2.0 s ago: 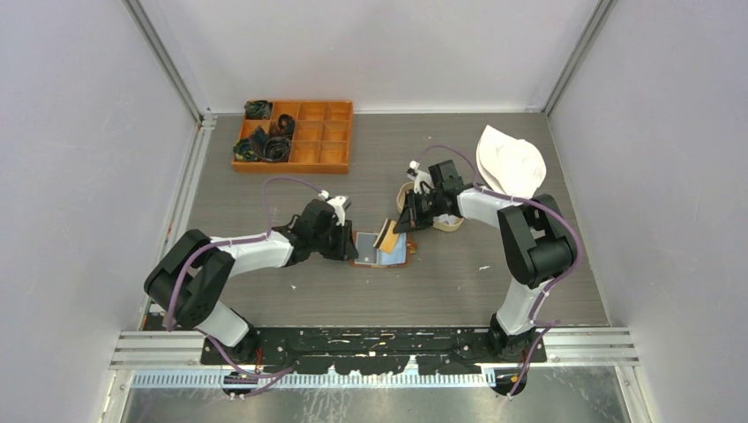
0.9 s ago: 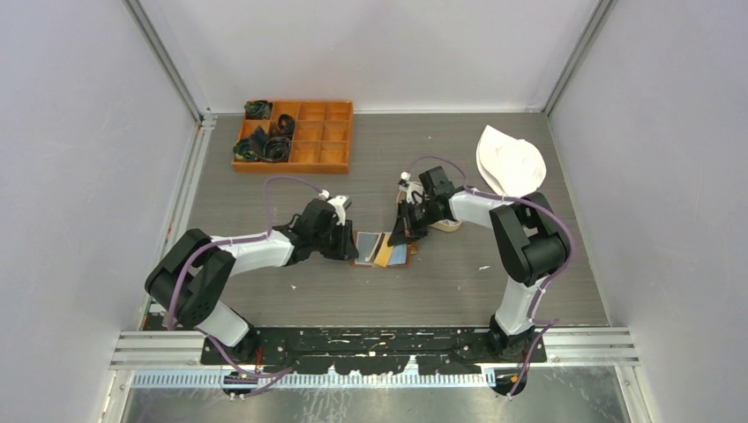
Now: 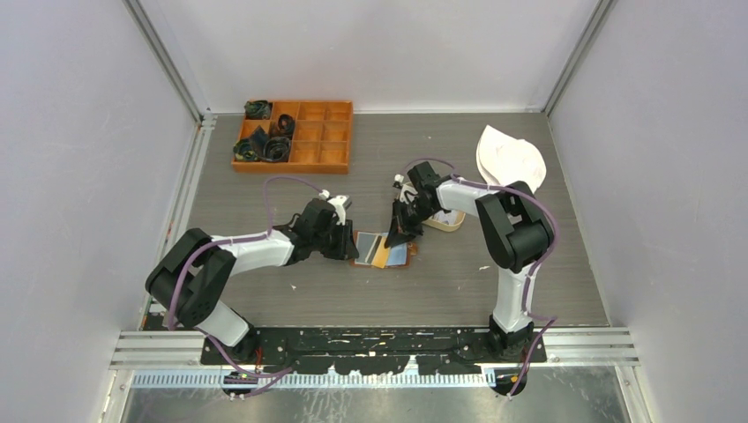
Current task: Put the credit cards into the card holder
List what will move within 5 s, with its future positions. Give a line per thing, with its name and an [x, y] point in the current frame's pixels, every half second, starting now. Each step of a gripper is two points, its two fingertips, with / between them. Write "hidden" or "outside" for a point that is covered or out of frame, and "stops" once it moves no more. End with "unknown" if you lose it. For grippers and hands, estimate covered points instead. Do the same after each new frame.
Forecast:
robot's left gripper: [352, 253]/[358, 254] [352, 253]/[359, 254] [349, 239]/[358, 240] [387, 261]/[390, 262] [390, 254]/[394, 255] [383, 248]/[388, 249] [378, 244]/[383, 246] [342, 237]/[363, 247] [331, 246]/[352, 254] [326, 252]/[346, 253] [335, 253]/[349, 250]
robot's right gripper: [387, 247]/[387, 247] [383, 245]/[384, 245] [381, 245]/[387, 245] [380, 245]/[387, 245] [380, 245]/[387, 245] [380, 242]/[389, 243] [384, 234]/[393, 233] [390, 224]/[396, 220] [387, 218]/[401, 192] [398, 259]/[399, 230] [392, 249]/[392, 243]

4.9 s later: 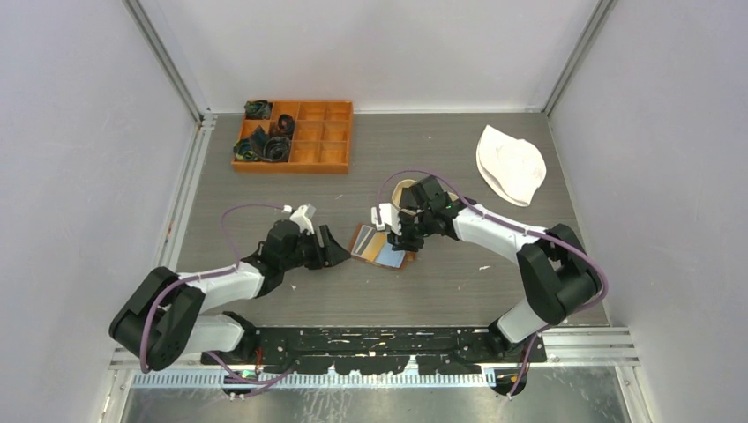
robot's left gripper: [334, 255]/[349, 253] [343, 241]/[357, 239] [353, 238]/[361, 237] [354, 241]/[362, 239] [354, 243]/[361, 241] [355, 244]/[362, 243] [355, 249]/[362, 246] [355, 251]/[363, 248] [355, 250]/[363, 247] [361, 250]/[366, 247] [369, 251]/[373, 248]
robot's right gripper: [393, 249]/[392, 240] [389, 247]/[389, 247] [381, 239]/[381, 239] [375, 236]/[375, 236] [384, 237]/[384, 237] [379, 239]/[379, 239] [380, 234]/[380, 234] [379, 240]/[379, 240] stops

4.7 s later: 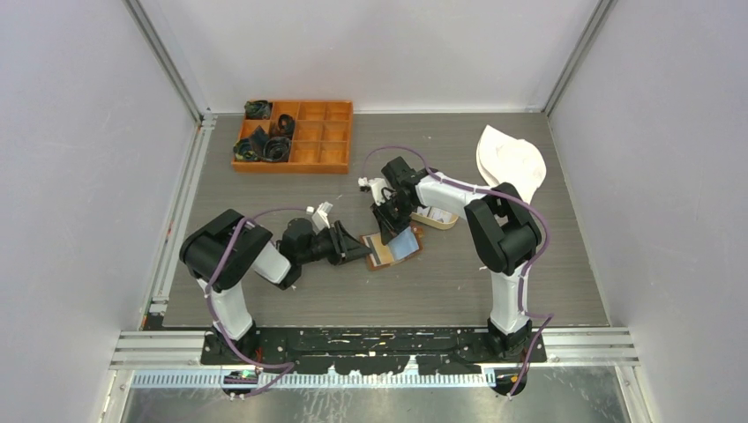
brown leather card holder: [392, 248] [389, 247] [381, 244] [376, 249] [374, 250] [373, 252] [379, 251] [390, 246] stops
orange credit card with black stripe: [381, 250] [378, 249] [368, 245] [363, 249] [362, 250] [362, 253] [365, 255] hidden hidden hidden hidden
robot's left gripper: [367, 252]/[371, 250] [368, 252]/[370, 251] [357, 245]/[358, 245] [352, 252]/[353, 251] [350, 250]/[352, 250] [347, 254]/[350, 253] [364, 250]/[374, 246] [382, 246]/[392, 243] [387, 240]/[394, 238] [386, 239]/[389, 239] [385, 240]/[387, 239]
robot's right gripper: [384, 243]/[384, 243] [382, 243]/[382, 243] [397, 247]/[400, 232] [395, 248]/[397, 234] [396, 237]/[397, 234] [392, 235]/[392, 234] [386, 234]/[387, 233] [391, 229]/[392, 228] [391, 229]/[391, 228] [392, 222]/[393, 222] [391, 232]/[395, 228]

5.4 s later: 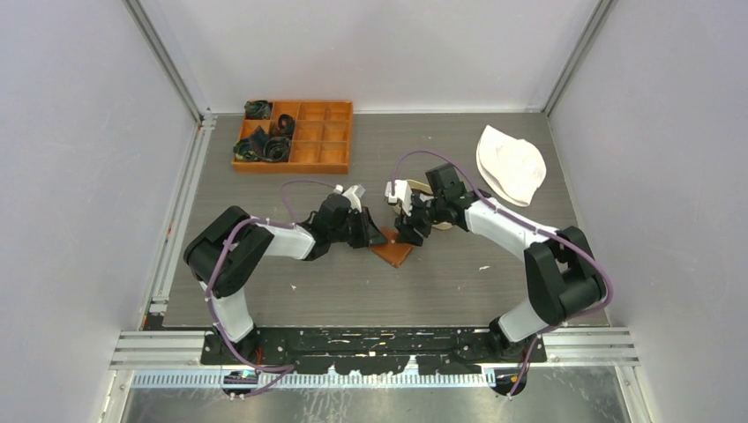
robot's right gripper: [397, 240]/[400, 222] [397, 242]/[400, 230] [395, 229]/[396, 224] [397, 224]/[398, 222] [400, 222]/[401, 219] [396, 230]/[398, 224] [395, 234]/[397, 227] [396, 232]/[397, 230] [396, 231]/[396, 231] [394, 234]/[394, 234] [393, 242]/[393, 242]

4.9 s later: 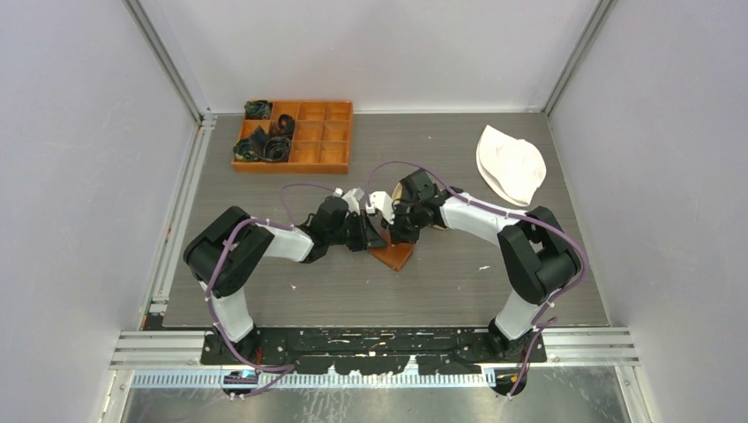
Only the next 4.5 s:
robot's right gripper: [392, 241]/[392, 241] [392, 245]/[392, 245] [391, 248]/[391, 248] [392, 253]/[392, 253] [395, 251]/[396, 241] [394, 256]/[394, 241] [395, 249]/[395, 237] [396, 243]/[396, 242] stops

